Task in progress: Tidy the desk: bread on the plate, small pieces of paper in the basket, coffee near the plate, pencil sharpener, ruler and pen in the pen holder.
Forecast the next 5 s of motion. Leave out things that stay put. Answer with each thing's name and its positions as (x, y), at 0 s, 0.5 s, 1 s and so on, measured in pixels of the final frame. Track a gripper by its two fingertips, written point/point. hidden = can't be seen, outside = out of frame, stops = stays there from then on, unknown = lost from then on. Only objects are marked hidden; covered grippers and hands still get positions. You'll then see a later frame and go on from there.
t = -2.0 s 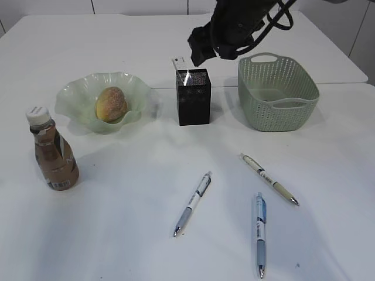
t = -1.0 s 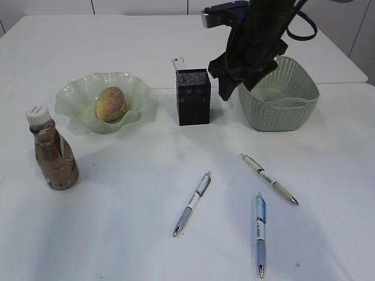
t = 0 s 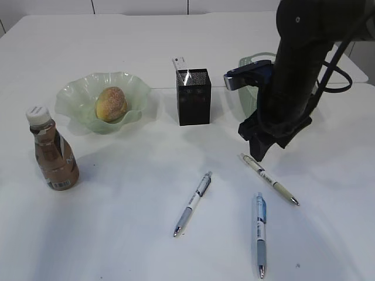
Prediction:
beige pen: (270, 179) (270, 179) (270, 179) (270, 179) (270, 179) (270, 179) (270, 179) (270, 179) (271, 180) (265, 164) (258, 147)
robot's right gripper: (258, 158)/(280, 147) (259, 146)/(280, 132) (259, 159)/(277, 145) (251, 165)/(269, 152) (252, 172)/(269, 160) (252, 170)/(268, 160) (255, 169)/(271, 159) (254, 174)/(271, 165) (256, 174)/(269, 168) (260, 173)/(265, 170) (256, 159)/(260, 157)

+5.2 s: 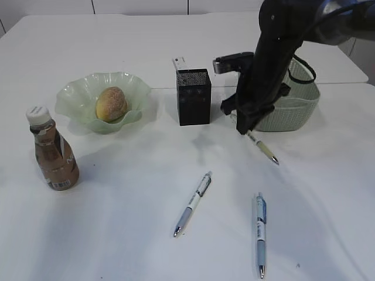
beige pen: (255, 139) (229, 92) (202, 53) (188, 45) (186, 64) (187, 82) (188, 88) stops
robot's right gripper: (245, 134)/(250, 132) (226, 80)/(230, 79) (196, 37)/(200, 36) (184, 33)/(188, 32) (184, 54)/(187, 52) (189, 60)/(196, 58) (186, 62)/(197, 60) (205, 49)/(216, 48) (246, 63)/(260, 62) (271, 43)/(287, 42) (281, 61)/(297, 60)

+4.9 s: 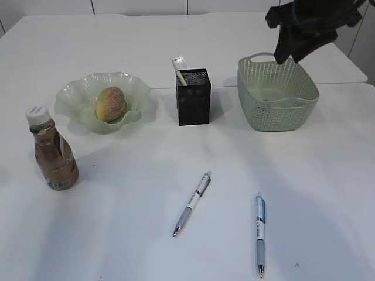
robot's right gripper: (279, 57)/(295, 56) (315, 93)/(333, 91) (330, 116)/(349, 114) (344, 127)/(364, 127) (343, 128)/(363, 128) (339, 133)/(361, 135) (306, 153)/(330, 151) (285, 168)/(309, 168) (249, 187)/(273, 190) (254, 186)/(277, 190) (251, 201)/(275, 203)

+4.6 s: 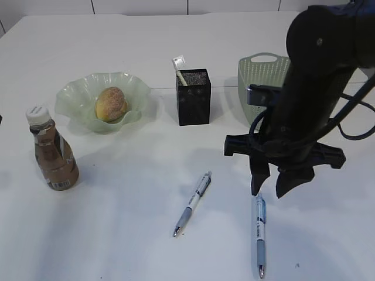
robot's right gripper: (254, 189)/(277, 192) (249, 200)/(273, 202) (256, 197)/(279, 199) (248, 204)/(270, 207) (248, 211)/(270, 214) (247, 210)/(267, 213) (247, 211)/(266, 214) (247, 214)/(266, 217) (248, 214)/(267, 216) (251, 213)/(270, 215) (253, 214)/(272, 216)

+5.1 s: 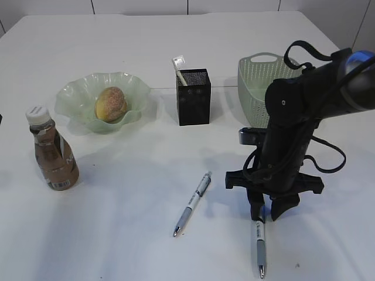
blue pen: (261, 236) (268, 240) (269, 240) (263, 212) (244, 149) (224, 79) (208, 49) (191, 39) (198, 54) (199, 64) (194, 82)
robot's right gripper: (254, 217)/(273, 218) (260, 220)/(270, 221) (261, 219)/(268, 219) (261, 205)/(268, 205) (238, 130)/(245, 130) (219, 63)/(225, 63) (209, 12)/(215, 11) (190, 22)/(195, 20) (197, 39)/(202, 38) (200, 53)/(204, 52) (195, 56)/(207, 52)

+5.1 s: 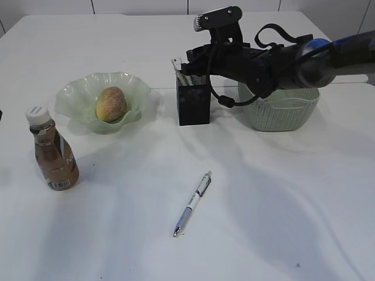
robot's left gripper: outside outside outside outside outside outside (20, 120)/(35, 123) (51, 104)/(66, 109) (109, 120)/(122, 126) (144, 127)/(162, 133) (175, 149)/(192, 156)
robot's right gripper: (193, 57)/(208, 52) (200, 43)/(217, 37) (232, 17)/(253, 12) (262, 29)/(285, 23) (285, 70)/(309, 62) (328, 82)/(355, 73) (354, 143)/outside (367, 164)/outside outside outside outside

